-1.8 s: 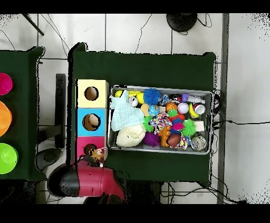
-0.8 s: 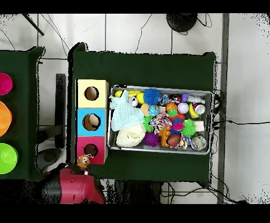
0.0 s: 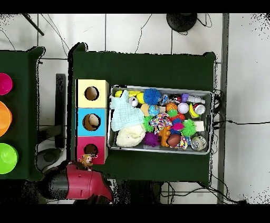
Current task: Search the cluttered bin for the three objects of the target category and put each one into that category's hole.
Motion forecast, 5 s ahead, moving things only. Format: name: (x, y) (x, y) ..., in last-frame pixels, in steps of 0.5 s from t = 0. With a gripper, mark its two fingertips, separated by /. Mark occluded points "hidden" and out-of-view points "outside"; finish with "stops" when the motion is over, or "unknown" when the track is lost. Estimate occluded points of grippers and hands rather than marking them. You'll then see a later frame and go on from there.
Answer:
small brown plush animal: (87, 160) (91, 159) (93, 157) (93, 156) (93, 156) (93, 154) hidden hidden hidden hidden hidden
gripper: (86, 164)/(88, 164) (91, 162)/(92, 162) (93, 160)/(94, 160) (93, 159)/(94, 160) (93, 159)/(94, 160) (93, 159)/(94, 159) (93, 158)/(94, 159) (92, 157)/(93, 158) (91, 149)/(92, 150) (91, 149)/(92, 149) (94, 149)/(95, 150)

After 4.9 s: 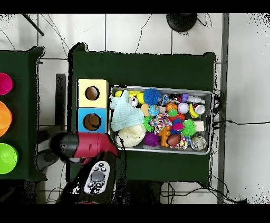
gripper: (92, 150)/(93, 150) (99, 145)/(100, 146) (96, 146)/(100, 147) (96, 146)/(100, 147) (96, 146)/(100, 147) (98, 146)/(99, 146) (98, 146)/(98, 146) (97, 147)/(98, 148) (97, 147)/(98, 148) (95, 147)/(98, 148) (92, 147)/(98, 148)

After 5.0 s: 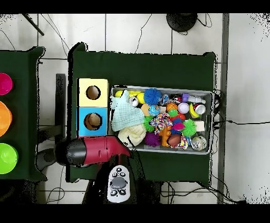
gripper: (92, 147)/(98, 148) (92, 147)/(98, 148) (91, 147)/(98, 148) (98, 143)/(107, 145) (103, 138)/(113, 140) (120, 132)/(129, 135) (135, 129)/(143, 132) (136, 128)/(144, 130) (133, 127)/(140, 129) (127, 126)/(135, 127) (117, 124)/(125, 125)

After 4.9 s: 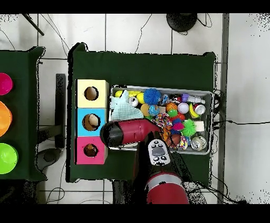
light blue cloth: (125, 114) (125, 115) (124, 116) (125, 116) (126, 113) (128, 109) (128, 108) (130, 107) (143, 105) (143, 104) (141, 106)
cream cloth: (131, 135) hidden hidden hidden (131, 135) (135, 133) (136, 132) (139, 129) (150, 127) (151, 125) (147, 126)
gripper: (119, 125)/(127, 125) (118, 124)/(126, 124) (121, 126)/(125, 126) (123, 126)/(123, 126) (131, 124)/(131, 124) (142, 121)/(142, 121) (143, 115)/(143, 115) (154, 114)/(154, 114) (171, 113)/(171, 113) (170, 109)/(170, 109) (166, 111)/(166, 111)

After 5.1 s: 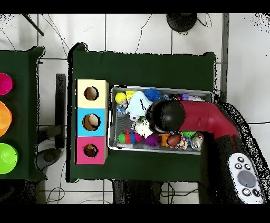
light blue cloth: (140, 106) (135, 109) (119, 116) (117, 118) (120, 117) stops
cream cloth: (147, 126) hidden hidden hidden (126, 136) stops
gripper: (162, 113)/(162, 113) (134, 124)/(134, 124) (113, 135)/(113, 135) (112, 138)/(112, 138) (120, 134)/(120, 134) (124, 133)/(124, 133) (124, 135)/(126, 135) (121, 134)/(129, 136) (123, 134)/(131, 136) (137, 123)/(146, 126) (143, 116)/(152, 119)

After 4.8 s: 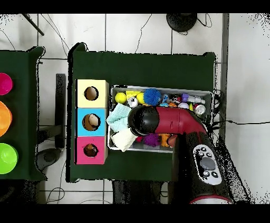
gripper: (142, 117)/(151, 120) (144, 117)/(152, 120) (143, 120)/(151, 122) (144, 120)/(151, 122) (146, 120)/(153, 121) (150, 121)/(150, 121) (151, 118)/(151, 118) (148, 115)/(148, 115) (141, 112)/(141, 112) (136, 113)/(136, 113) (133, 125)/(133, 125)

